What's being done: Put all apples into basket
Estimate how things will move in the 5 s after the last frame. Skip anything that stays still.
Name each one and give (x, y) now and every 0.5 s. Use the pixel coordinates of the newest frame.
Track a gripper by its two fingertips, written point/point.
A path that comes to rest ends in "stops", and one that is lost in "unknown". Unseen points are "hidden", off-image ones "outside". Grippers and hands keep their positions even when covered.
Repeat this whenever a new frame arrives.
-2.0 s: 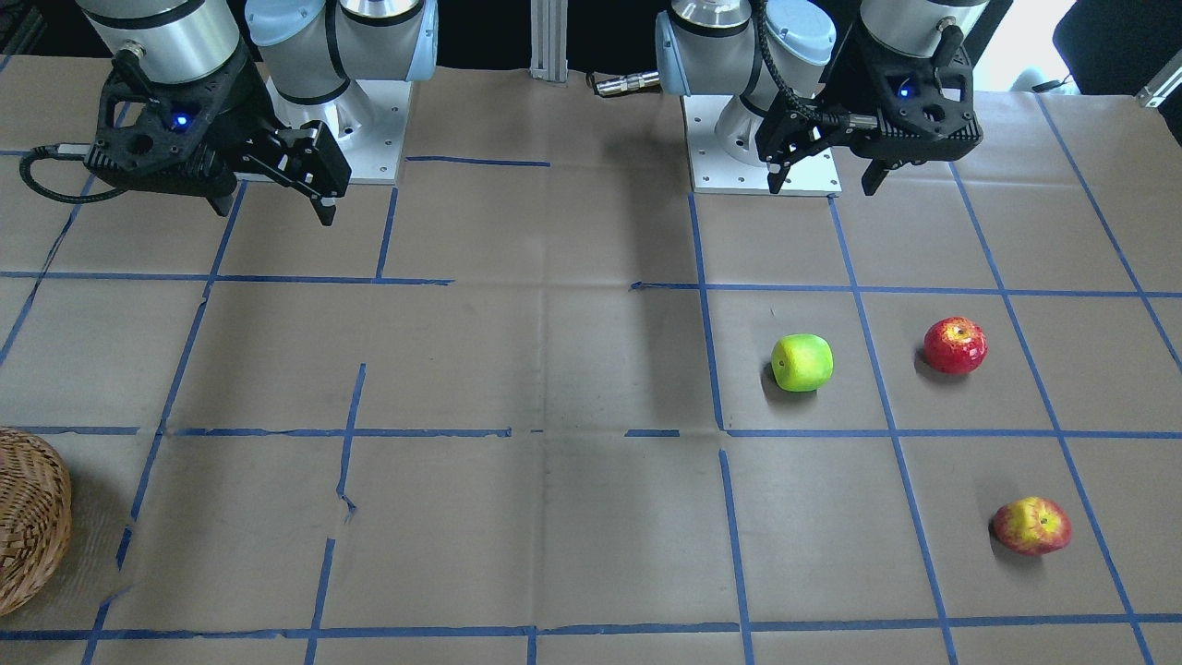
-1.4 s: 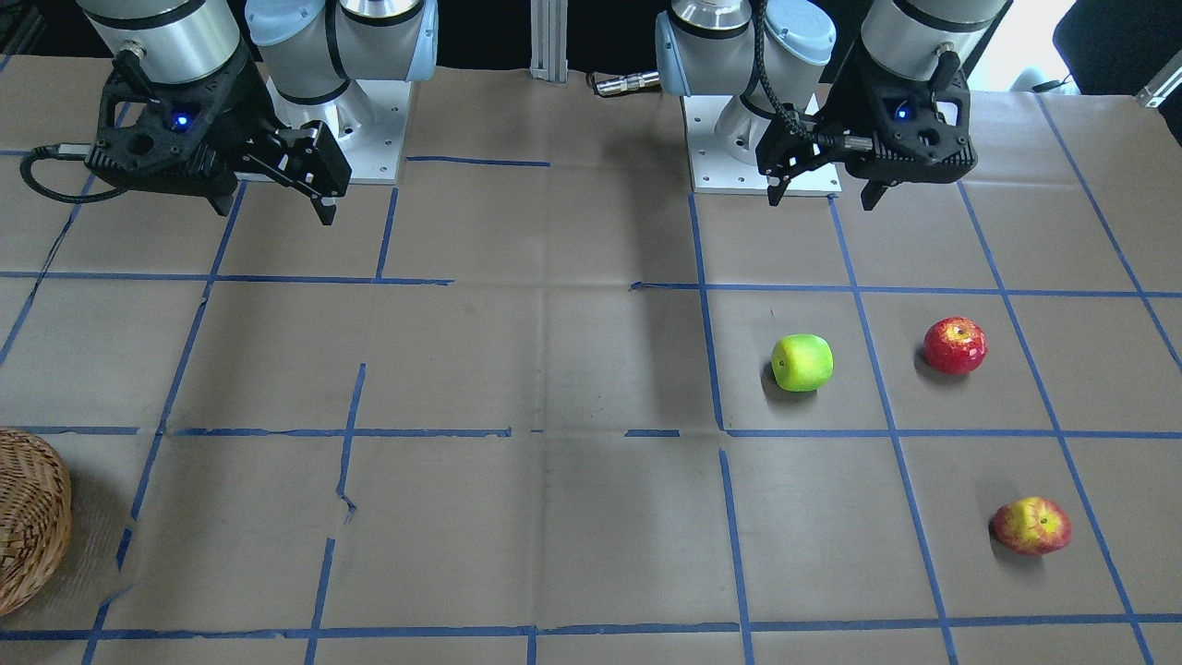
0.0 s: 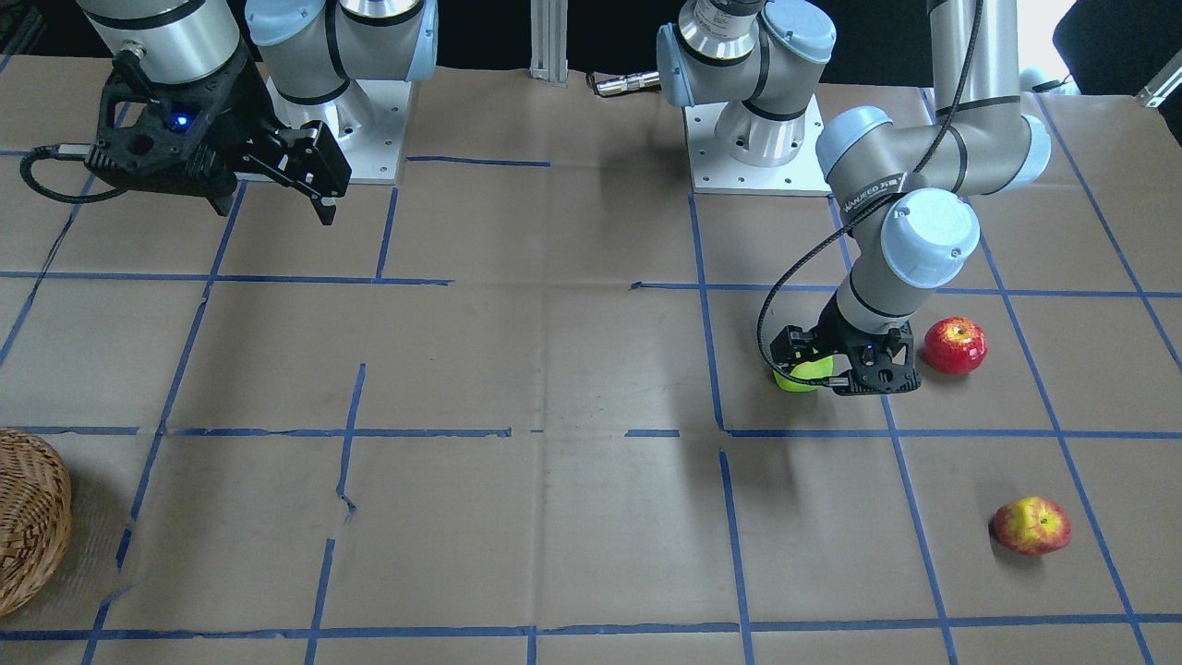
green apple: (802, 362) (802, 362) (802, 362) (789, 365) (713, 383) (636, 401) (593, 423) (553, 446) (537, 454) stops
robot's left gripper: (847, 365)/(784, 368) (847, 360)/(786, 365) (837, 356)/(778, 361) (827, 355)/(775, 360) (822, 369)/(775, 371) (675, 390)/(620, 378) (578, 442)/(529, 427) (572, 449)/(524, 434) (589, 447)/(516, 428) (849, 420)/(768, 418) (1012, 365)/(944, 360)
robot's right gripper: (328, 219)/(234, 210) (328, 219)/(234, 210) (328, 219)/(234, 210) (328, 219)/(234, 210) (328, 219)/(234, 210) (328, 219)/(235, 210) (328, 219)/(234, 210) (328, 219)/(235, 210) (333, 229)/(241, 220) (423, 333)/(338, 318) (550, 438)/(476, 412)

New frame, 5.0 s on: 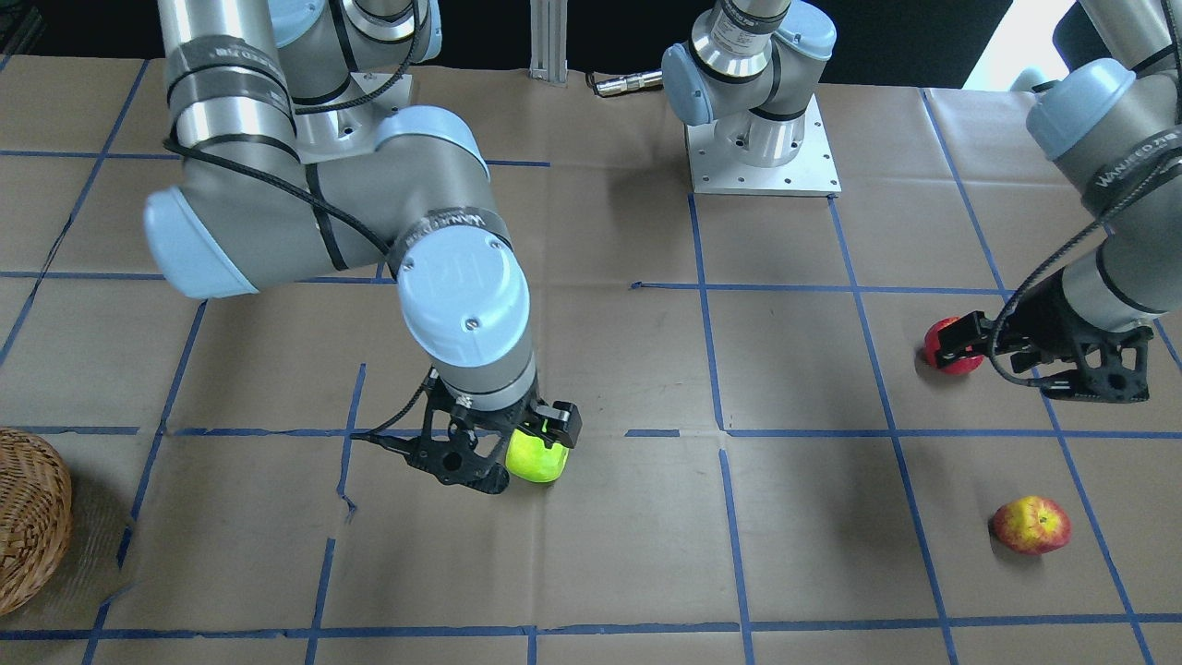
green apple: (537, 454) (537, 454) (482, 463) (417, 473) (353, 483) hidden hidden hidden hidden hidden hidden
red apple: (955, 345) (955, 345) (958, 345) (961, 344) (965, 344) (844, 344) (683, 347) (627, 378) (570, 410) (524, 436) (524, 436)
robot's left gripper: (1007, 366)/(938, 362) (1022, 342)/(963, 335) (992, 338)/(935, 334) (986, 344)/(930, 340) (985, 344)/(939, 343) (917, 336)/(863, 333) (710, 344)/(658, 336) (586, 411)/(533, 397) (552, 434)/(500, 419) (574, 431)/(504, 412) (842, 441)/(763, 424)
robot's right gripper: (545, 434)/(471, 409) (580, 456)/(513, 431) (569, 458)/(506, 435) (559, 459)/(511, 443) (432, 481)/(375, 473) (145, 484)/(78, 485) outside outside outside outside (107, 455)/(15, 454)

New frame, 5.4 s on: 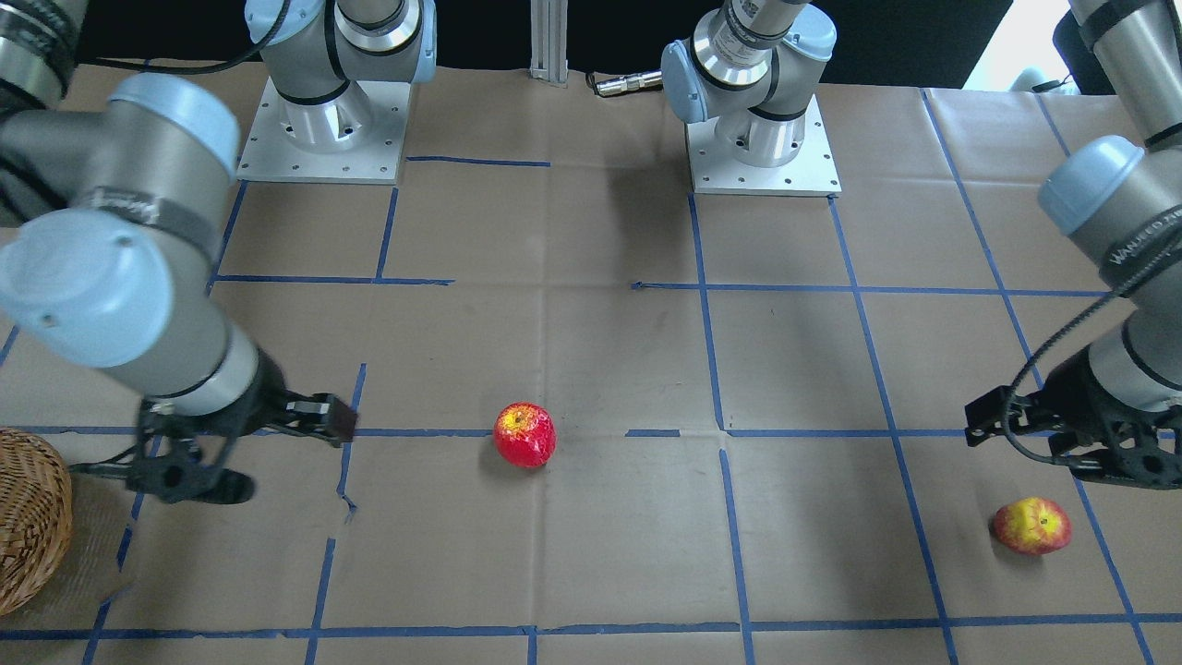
red apple: (524, 436) (526, 437) (528, 438) (530, 439) (435, 462) (231, 489) (2, 515) hidden hidden hidden hidden
red-yellow apple: (1031, 526) (1031, 526) (1031, 526) (1031, 526) (1031, 526) (911, 486) (753, 432) (682, 438) (611, 444) (554, 449) (554, 449)
robot's left gripper: (1042, 450)/(965, 440) (1093, 517)/(1017, 505) (1087, 543)/(1014, 530) (1077, 530)/(1010, 519) (1057, 531)/(1006, 524) (1010, 506)/(961, 502) (777, 433)/(723, 423) (615, 413)/(569, 403) (586, 441)/(542, 431) (579, 448)/(531, 436) (630, 431)/(552, 414)
robot's right gripper: (334, 436)/(248, 424) (522, 426)/(447, 425) (549, 416)/(483, 425) (559, 417)/(499, 427) (489, 443)/(434, 446) (246, 476)/(180, 471) (9, 496)/outside outside outside (2, 462)/outside (240, 442)/(159, 433)

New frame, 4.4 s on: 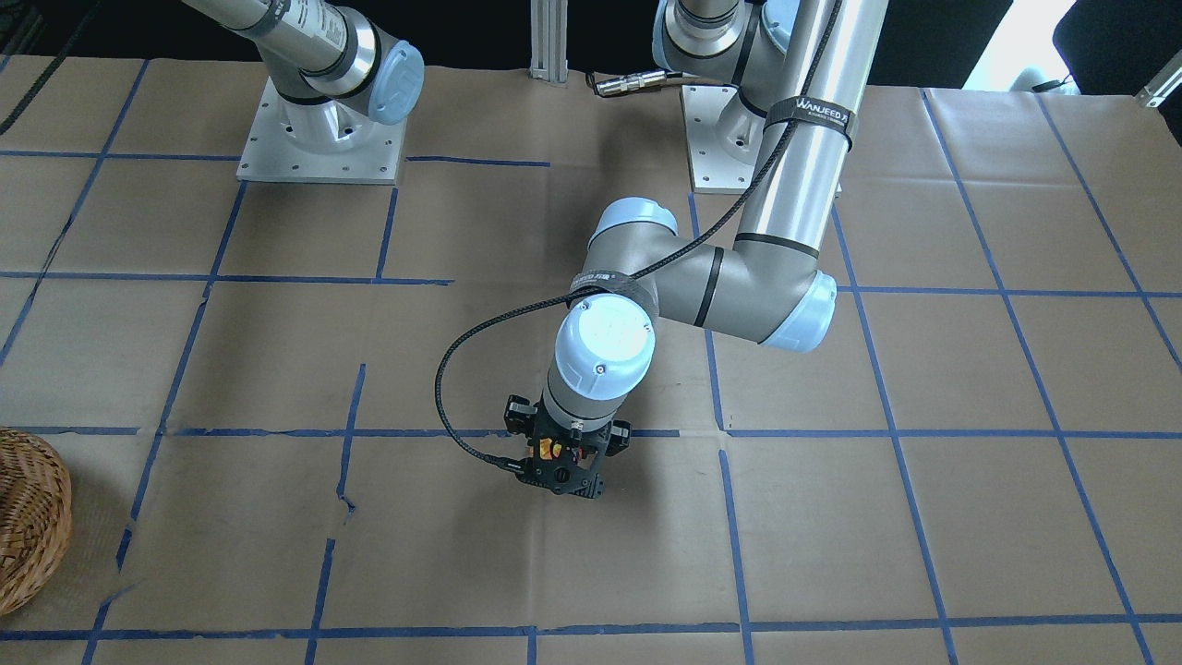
red-yellow apple: (554, 449) (554, 449) (553, 450) (551, 452) (550, 454) (549, 456) (399, 460) (230, 465) (67, 470) (45, 476) (23, 482)
robot's left gripper: (579, 447)/(534, 437) (607, 437)/(531, 419) (777, 347)/(691, 342) (850, 226)/(761, 231) (852, 199)/(765, 203) (849, 196)/(763, 200) (855, 192)/(768, 197) (861, 193)/(775, 198) (854, 194)/(768, 198) stops
robot's right gripper: outside (194, 446)/(110, 442) (411, 443)/(338, 420) (560, 447)/(491, 421) (580, 455)/(514, 430) (579, 461)/(516, 437) (555, 458)/(511, 446) (364, 473)/(310, 465) (95, 469)/(33, 478) outside outside

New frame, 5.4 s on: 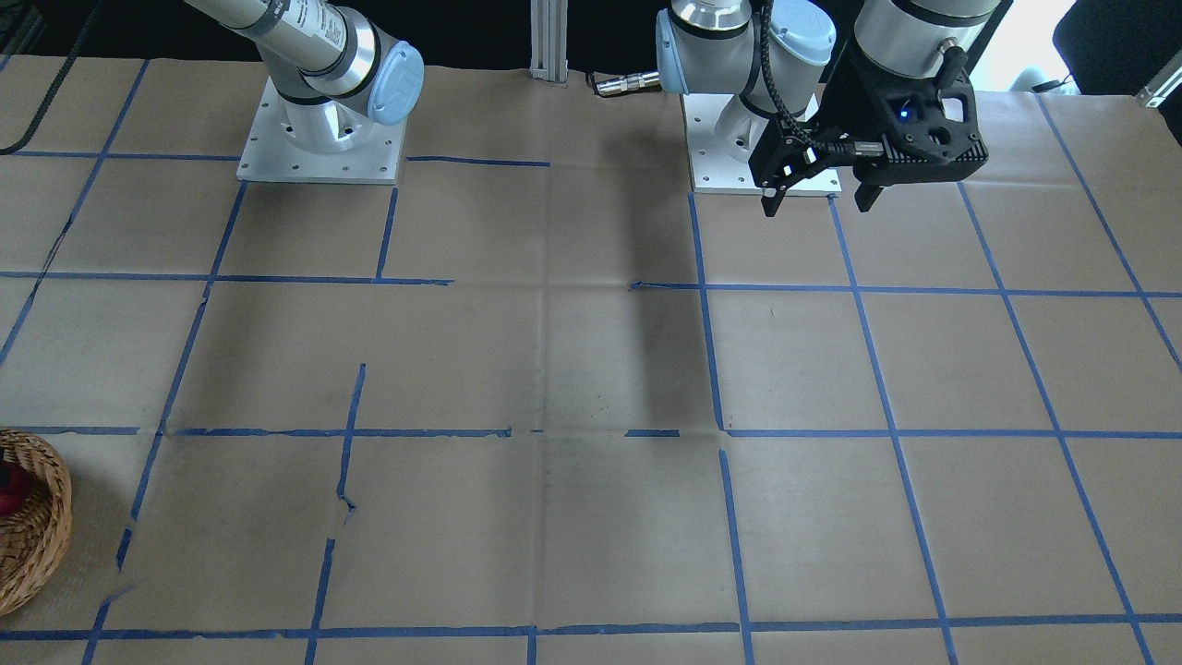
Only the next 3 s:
robot's right gripper: (4, 479)/outside (21, 430)/outside (150, 297)/(54, 287) (314, 219)/(217, 203) (363, 202)/(266, 191) (388, 195)/(289, 193) (379, 191)/(277, 196)

